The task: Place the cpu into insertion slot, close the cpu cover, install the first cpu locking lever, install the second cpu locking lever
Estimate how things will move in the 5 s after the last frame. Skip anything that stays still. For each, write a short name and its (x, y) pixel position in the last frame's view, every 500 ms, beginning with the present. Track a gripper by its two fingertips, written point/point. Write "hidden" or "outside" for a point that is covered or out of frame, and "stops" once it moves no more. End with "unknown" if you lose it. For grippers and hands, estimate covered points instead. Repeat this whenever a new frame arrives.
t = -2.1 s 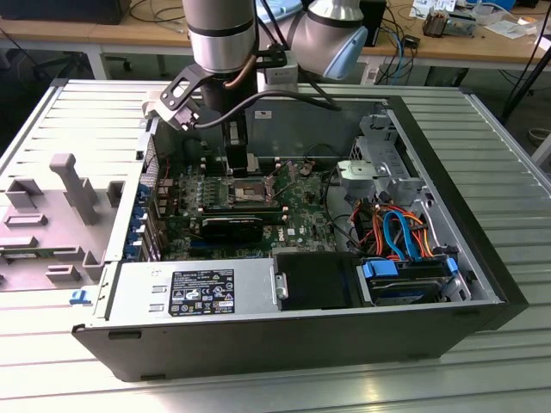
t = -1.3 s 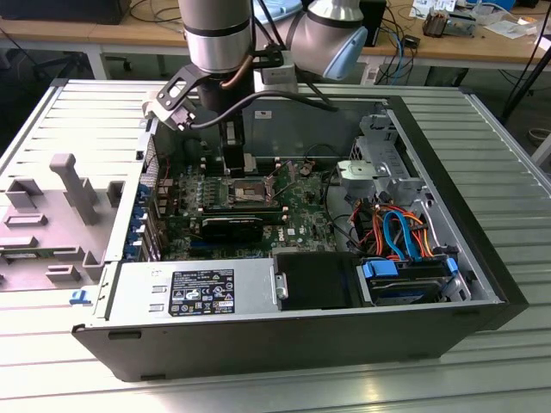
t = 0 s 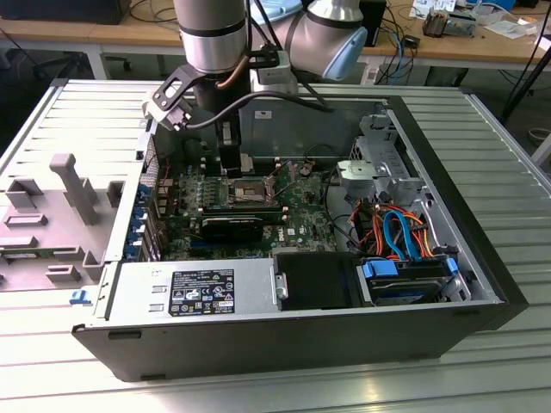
gripper: (235, 176)/(234, 158) (234, 177)/(233, 158) (233, 177)/(232, 158) (231, 177)/(231, 158) (230, 177)/(229, 158) (229, 177)/(228, 158) (228, 177)/(227, 158) (227, 177)/(226, 158) stops

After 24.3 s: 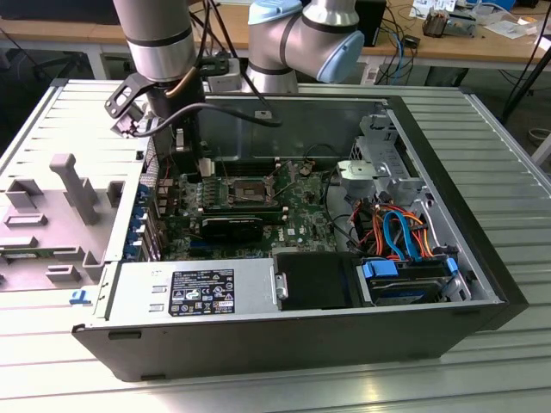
gripper: (197, 181)/(197, 162) (200, 181)/(200, 162) (203, 181)/(203, 163) (209, 181)/(209, 162) (216, 180)/(216, 162) (225, 184)/(224, 167) (232, 188)/(231, 171) (238, 190)/(236, 174) (242, 192)/(241, 175) (247, 194)/(245, 177) (247, 195)/(245, 178)

